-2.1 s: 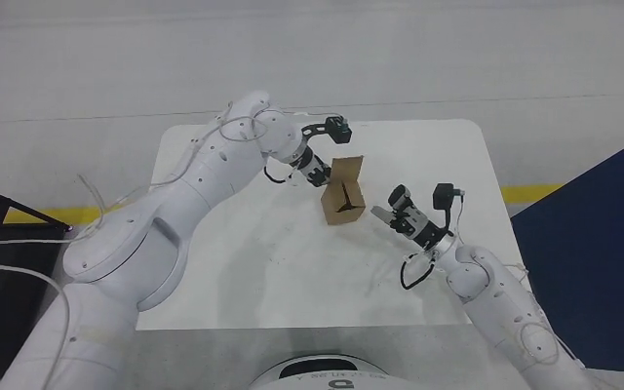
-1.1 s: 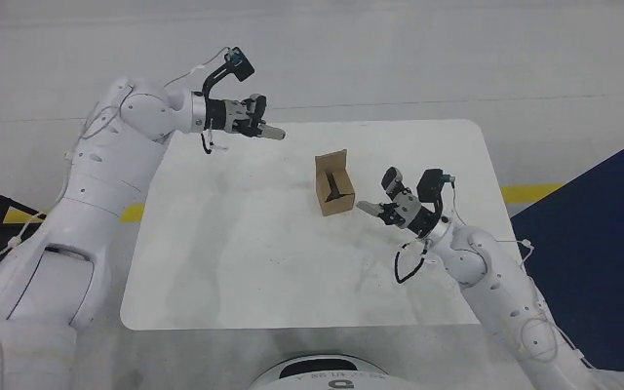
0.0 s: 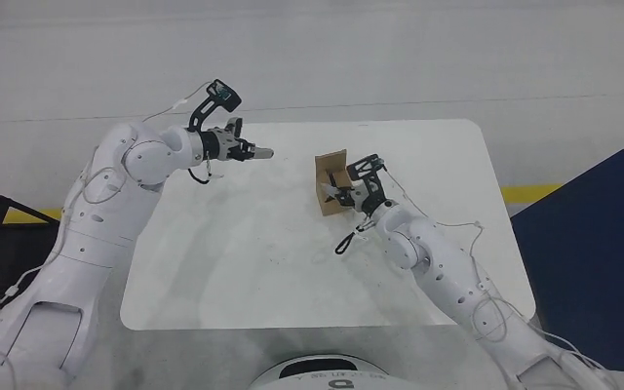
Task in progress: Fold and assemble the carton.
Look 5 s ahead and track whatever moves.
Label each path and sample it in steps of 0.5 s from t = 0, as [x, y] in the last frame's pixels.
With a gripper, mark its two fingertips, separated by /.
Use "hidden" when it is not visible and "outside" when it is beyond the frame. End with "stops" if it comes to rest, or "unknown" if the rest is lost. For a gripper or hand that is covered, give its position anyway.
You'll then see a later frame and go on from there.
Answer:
brown cardboard carton: [334, 186] [334, 186] [334, 186] [333, 185] [330, 184] [323, 191] [315, 201] stops
robot's left gripper: [239, 126]/[273, 156] [238, 125]/[272, 155] [241, 124]/[275, 153] [237, 124]/[270, 152] [235, 127]/[269, 154] [238, 132]/[271, 158] [241, 133]/[273, 161] [266, 137]/[290, 179] [277, 132]/[296, 178] [286, 121]/[307, 164] [277, 151]/[293, 185]
robot's right gripper: [321, 187]/[365, 166] [319, 195]/[360, 177] [326, 187]/[363, 174] [319, 195]/[355, 179] [322, 190]/[358, 178] [322, 192]/[338, 185] [318, 203]/[338, 190] [321, 222]/[357, 185] [327, 220]/[365, 186] [324, 219]/[360, 181] [337, 224]/[372, 178]

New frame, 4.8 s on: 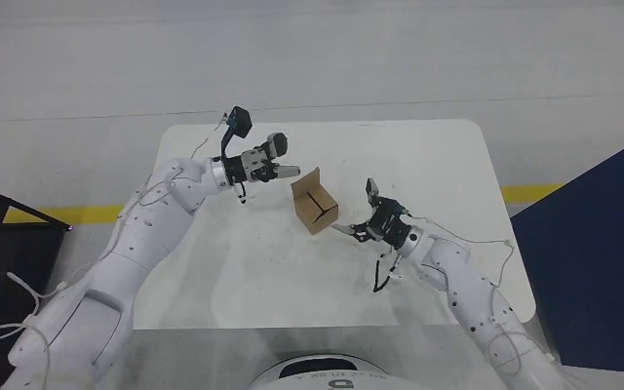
brown cardboard carton: [314, 204] [315, 199] [300, 189] [272, 177] [289, 208] [284, 200] [283, 200] [282, 200] [276, 202] [271, 203] [267, 196]
robot's left gripper: [286, 140]/[300, 174] [276, 156]/[294, 192] [270, 135]/[290, 170] [279, 134]/[297, 168] [285, 146]/[301, 176] [260, 163]/[277, 193] [249, 163]/[275, 187] [247, 160]/[273, 183] [245, 160]/[271, 183] [246, 156]/[272, 180] [233, 163]/[261, 187]
robot's right gripper: [331, 227]/[364, 180] [341, 216]/[377, 175] [334, 219]/[365, 177] [327, 222]/[357, 178] [330, 219]/[359, 175] [327, 226]/[350, 179] [324, 227]/[343, 181] [309, 221]/[320, 190] [299, 213]/[302, 204] [289, 200]/[289, 199] [291, 235]/[297, 197]

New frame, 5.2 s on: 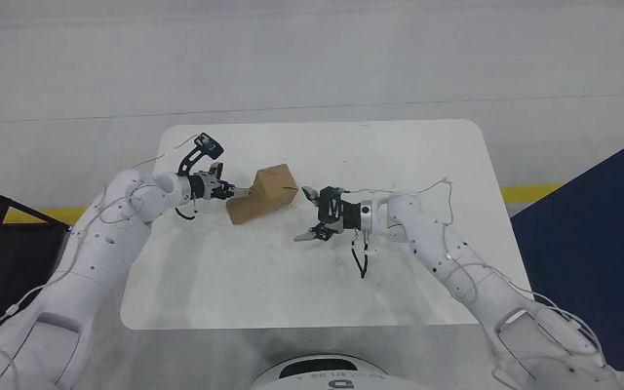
brown cardboard carton: [266, 192] [303, 147] [301, 148] [299, 147] [295, 139] [292, 131] [314, 147] [343, 170] [343, 191] [330, 200] [310, 204]
robot's left gripper: [220, 169]/[251, 194] [207, 166]/[240, 192] [224, 156]/[257, 186] [228, 152]/[260, 183] stops
robot's right gripper: [295, 242]/[301, 190] [298, 235]/[307, 181] [308, 212]/[325, 162] [307, 185]/[333, 140] [312, 155]/[318, 145] [320, 136]/[320, 135] [325, 131]/[325, 131] [363, 162]/[362, 162] [355, 183]/[355, 183] [338, 186]/[338, 186] [341, 203]/[315, 179]

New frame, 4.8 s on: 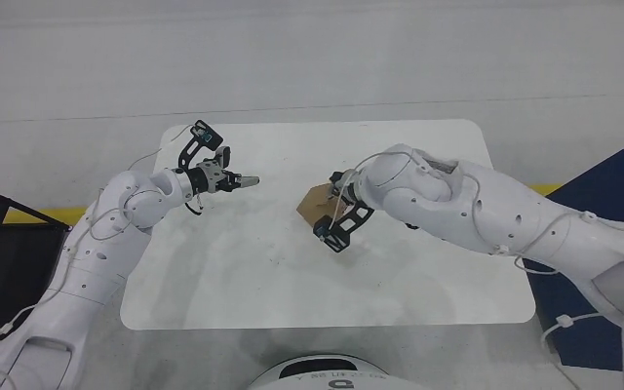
brown cardboard carton: [321, 206] [303, 203] [302, 203] [302, 203] [300, 202] [293, 200] [293, 200] [294, 201] [290, 204] stops
robot's left gripper: [228, 152]/[260, 183] [228, 152]/[260, 183] [228, 152]/[260, 183] [228, 152]/[260, 183] [228, 152]/[260, 183] [228, 152]/[260, 183] [228, 152]/[260, 182] [253, 155]/[283, 192] [258, 158]/[287, 196] [260, 162]/[287, 202] [260, 166]/[287, 205]
robot's right gripper: [335, 194]/[328, 187] [321, 196]/[290, 142] [316, 185]/[323, 120] [334, 219]/[345, 162] [315, 217]/[327, 166] [306, 220]/[316, 170] [307, 218]/[318, 169] [307, 218]/[320, 169] [306, 224]/[316, 173] [310, 221]/[320, 167] [304, 213]/[316, 161]

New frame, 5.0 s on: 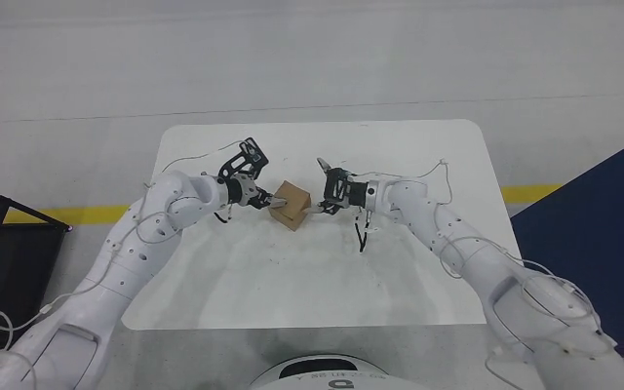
brown cardboard carton: [290, 205] [288, 205] [283, 203] [281, 202] [280, 201] [279, 200] [278, 199] stops
robot's left gripper: [260, 166]/[287, 205] [262, 169]/[287, 207] [252, 161]/[279, 191] [252, 170]/[275, 189] [256, 185]/[275, 196] [260, 187]/[278, 200] [263, 191]/[280, 205] [261, 190]/[278, 205] stops
robot's right gripper: [304, 213]/[316, 161] [301, 211]/[313, 160] [296, 206]/[309, 153] [292, 204]/[305, 150] [290, 204]/[303, 149] [289, 203]/[300, 150] [285, 202]/[297, 148] [285, 204]/[297, 151] [288, 205]/[298, 151] [286, 189]/[305, 136] [285, 192]/[301, 141]

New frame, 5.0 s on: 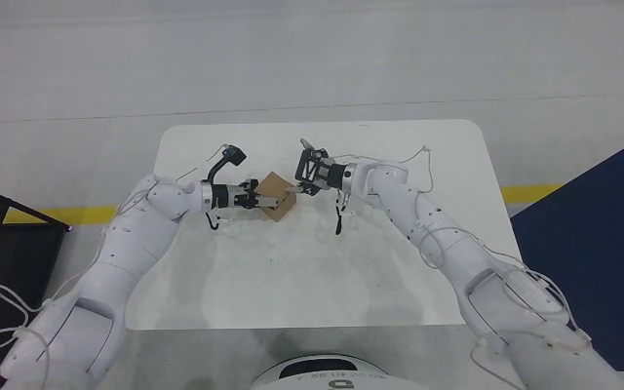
brown cardboard carton: [275, 197] [274, 197] [272, 197] [272, 197] [272, 197] [264, 207] [277, 204] [291, 196] stops
robot's left gripper: [258, 188]/[277, 203] [256, 186]/[276, 202] [238, 162]/[258, 175] [203, 156]/[222, 176] [196, 168]/[224, 201] [205, 169]/[232, 207] [242, 166]/[261, 214] [250, 151]/[271, 198] [183, 141]/[221, 180] [176, 144]/[217, 183] [177, 144]/[217, 183]
robot's right gripper: [285, 192]/[301, 141] [282, 193]/[296, 141] [281, 183]/[294, 140] [279, 177]/[280, 173] [283, 180]/[284, 178] [280, 198]/[280, 197] [308, 185]/[308, 185] [308, 190]/[308, 189] [295, 188]/[295, 187] [290, 187]/[290, 187] [310, 172]/[310, 172]

